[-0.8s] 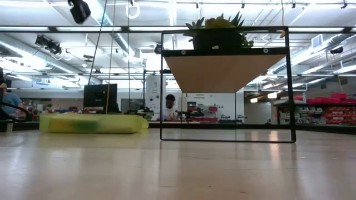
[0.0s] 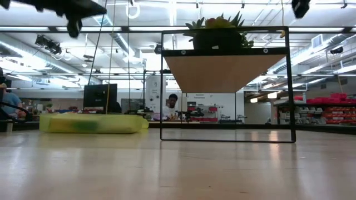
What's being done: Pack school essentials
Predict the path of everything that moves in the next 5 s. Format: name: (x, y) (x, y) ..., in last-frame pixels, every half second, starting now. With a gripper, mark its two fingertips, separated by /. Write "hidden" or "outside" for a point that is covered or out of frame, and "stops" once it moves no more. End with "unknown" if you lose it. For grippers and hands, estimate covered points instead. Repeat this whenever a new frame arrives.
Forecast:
robot's left gripper: (105, 10)/(105, 10) (107, 28)/(107, 28) (98, 31)/(98, 31) (97, 34)/(97, 34) (99, 42)/(99, 41) (100, 57)/(100, 56) stops
robot's right gripper: outside (263, 15)/(263, 15) (272, 24)/(272, 25) (274, 30)/(274, 31) (272, 36)/(272, 36) stops

